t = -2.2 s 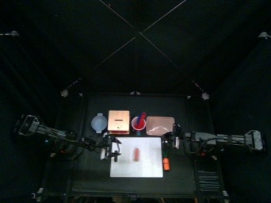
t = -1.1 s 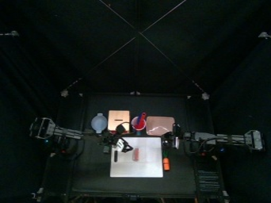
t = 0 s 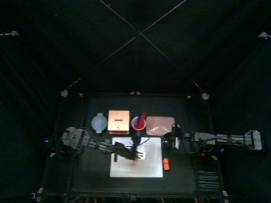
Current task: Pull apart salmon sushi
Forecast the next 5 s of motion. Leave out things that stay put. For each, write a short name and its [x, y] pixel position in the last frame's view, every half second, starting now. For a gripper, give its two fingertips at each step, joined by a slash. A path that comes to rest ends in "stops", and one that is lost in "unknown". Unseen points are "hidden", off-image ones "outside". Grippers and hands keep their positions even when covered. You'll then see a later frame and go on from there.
salmon sushi slice: [137, 154] [137, 154] [137, 154] hidden hidden hidden hidden [142, 146] [141, 144] [141, 143] [139, 141]
white sushi rice block: [136, 155] [136, 155] [136, 155] hidden hidden hidden hidden [143, 148] [143, 147] [144, 145] [142, 142]
left gripper: [133, 156]/[141, 156] [133, 156]/[140, 155] [133, 156]/[140, 155] [133, 155]/[139, 154] [134, 155]/[139, 154] [135, 155]/[139, 154] [138, 152]/[141, 150] [140, 148]/[143, 146] [140, 147]/[142, 144] [140, 145]/[141, 142] [139, 143]/[139, 141]
right gripper: [163, 142]/[163, 136] [163, 143]/[163, 137] [163, 144]/[163, 138] [163, 144]/[163, 138] [163, 144]/[163, 138] [163, 144]/[163, 138] [163, 144]/[163, 138] [163, 143]/[163, 138] [161, 142]/[161, 138] [159, 141]/[159, 138] [154, 144]/[155, 138]

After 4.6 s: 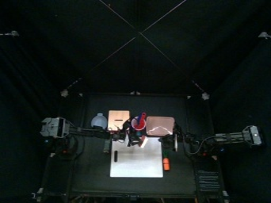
salmon sushi slice: [141, 141] [139, 142] [140, 140] [140, 141] [140, 143] [141, 144] [141, 144] [138, 144] [136, 145] [135, 149] [133, 152]
left gripper: [140, 143]/[141, 141] [138, 143]/[139, 141] [139, 142]/[139, 139] [139, 143]/[140, 141] [140, 144]/[140, 142] [140, 146]/[140, 143] [140, 146]/[140, 143] [138, 146]/[138, 143] [136, 147]/[136, 145] [134, 151]/[135, 149] [132, 155]/[134, 152]
right gripper: [158, 141]/[158, 139] [153, 145]/[154, 137] [146, 145]/[147, 136] [145, 146]/[146, 138] [143, 147]/[146, 139] [141, 148]/[145, 140] [142, 148]/[145, 142] [144, 147]/[147, 142] [145, 147]/[148, 142] [146, 148]/[148, 143] [146, 149]/[148, 143]

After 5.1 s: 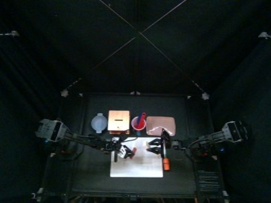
white sushi rice block: [148, 146] [150, 146] [151, 146] [150, 146] [149, 146] [149, 147] [149, 148] [149, 151] [148, 155] [145, 158] [143, 162]
left gripper: [132, 156]/[134, 153] [130, 155]/[131, 153] [128, 155]/[130, 152] [130, 155]/[131, 153] [130, 157]/[132, 154] [129, 156]/[133, 154] [127, 152]/[131, 150] [123, 146]/[127, 144] [121, 144]/[124, 141] [122, 145]/[123, 139] [122, 145]/[122, 138]
right gripper: [146, 150]/[148, 144] [148, 150]/[150, 144] [149, 150]/[152, 144] [149, 150]/[152, 144] [149, 150]/[151, 145] [149, 150]/[151, 145] [148, 151]/[151, 146] [148, 153]/[150, 150] [147, 155]/[149, 151] [146, 156]/[148, 149] [145, 157]/[147, 148]

